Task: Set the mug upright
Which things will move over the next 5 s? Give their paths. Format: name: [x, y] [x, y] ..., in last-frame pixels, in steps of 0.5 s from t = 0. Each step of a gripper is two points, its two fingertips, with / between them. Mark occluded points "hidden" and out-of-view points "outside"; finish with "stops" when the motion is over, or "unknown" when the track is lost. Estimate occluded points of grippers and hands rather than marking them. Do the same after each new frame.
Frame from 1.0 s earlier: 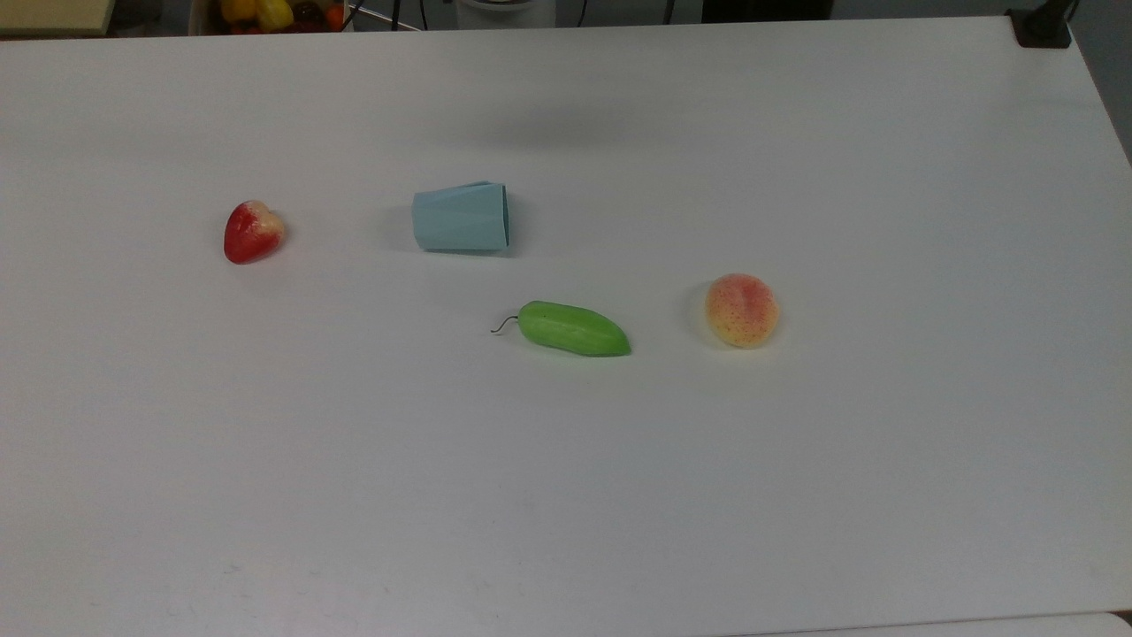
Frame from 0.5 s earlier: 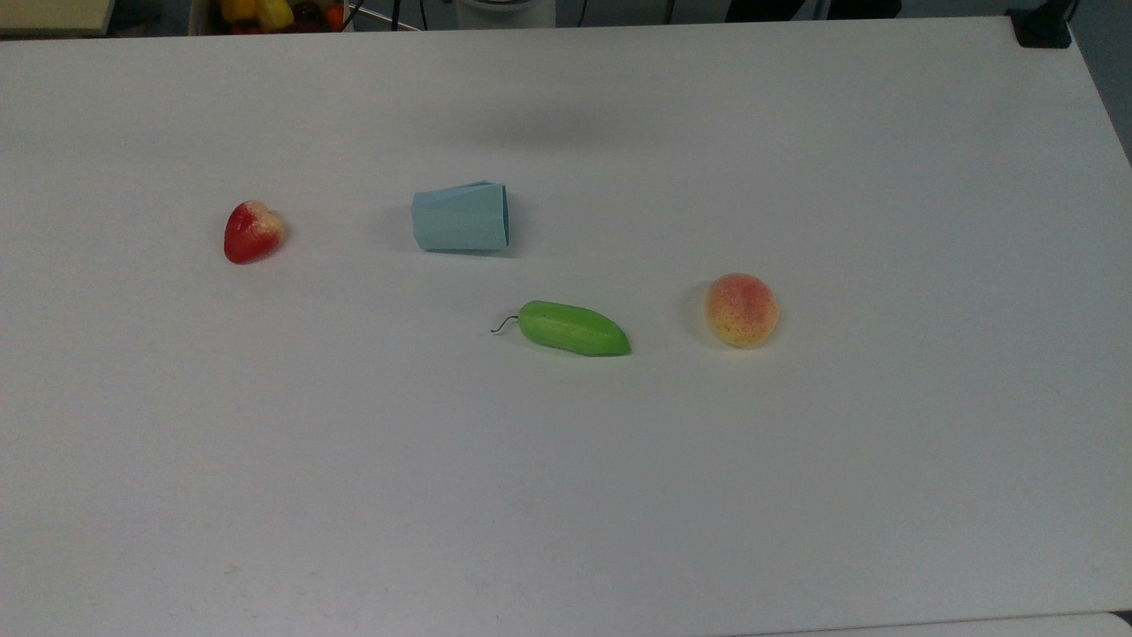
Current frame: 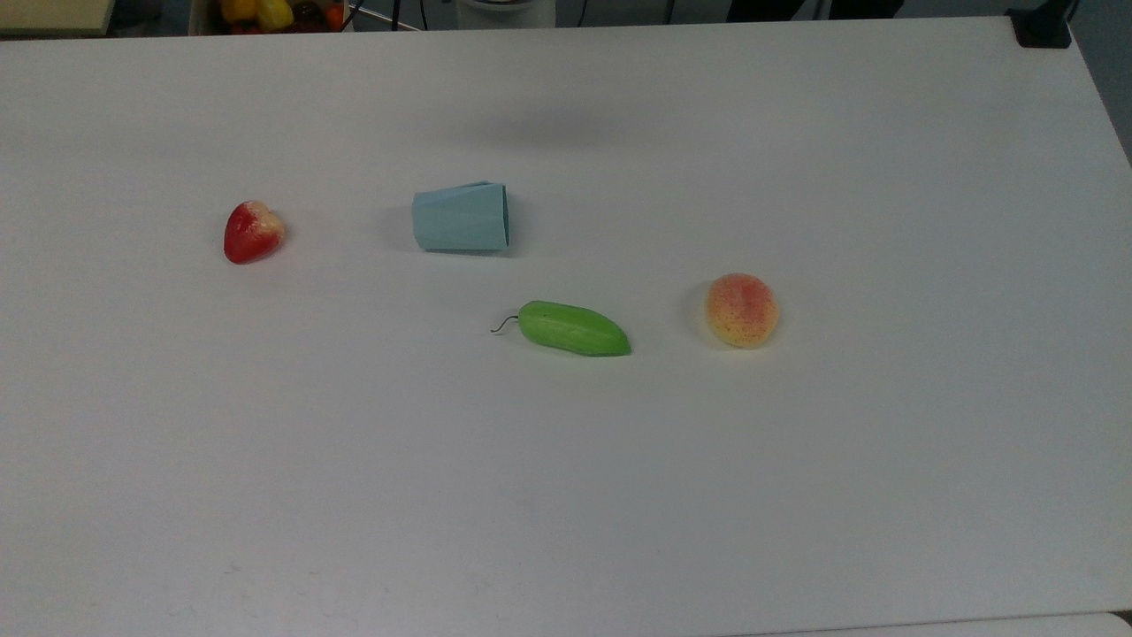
gripper: outside outside outside [479, 11]/[577, 29] [517, 79]/[602, 104] [511, 131]/[584, 156] [479, 156]/[546, 182] [460, 183]/[526, 207] [438, 189]/[501, 212] [430, 194]/[461, 206] [436, 192]/[457, 200]

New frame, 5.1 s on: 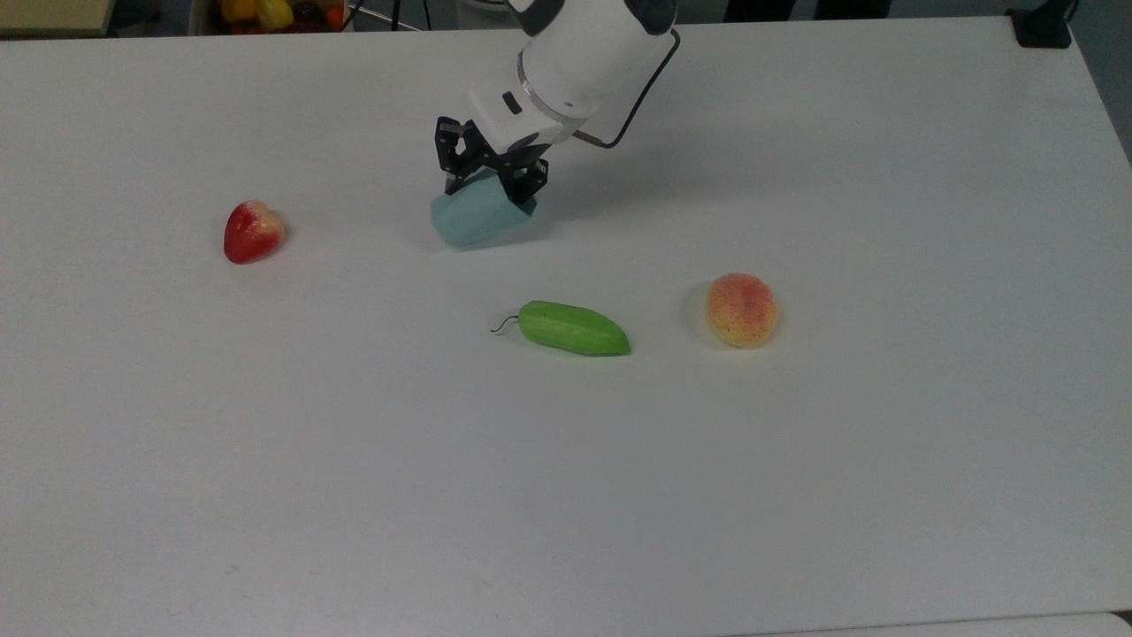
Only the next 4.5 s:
light blue hexagonal mug: [483, 207] [530, 175] [451, 140] [399, 183] [387, 248] [384, 270] stops
gripper: [449, 190]/[466, 196] [499, 171]/[507, 172] [423, 151]/[432, 149] [353, 207]/[361, 206] [354, 275]/[362, 274] [349, 279]/[366, 277] [301, 254]/[385, 245] [337, 39]/[438, 32] outside outside

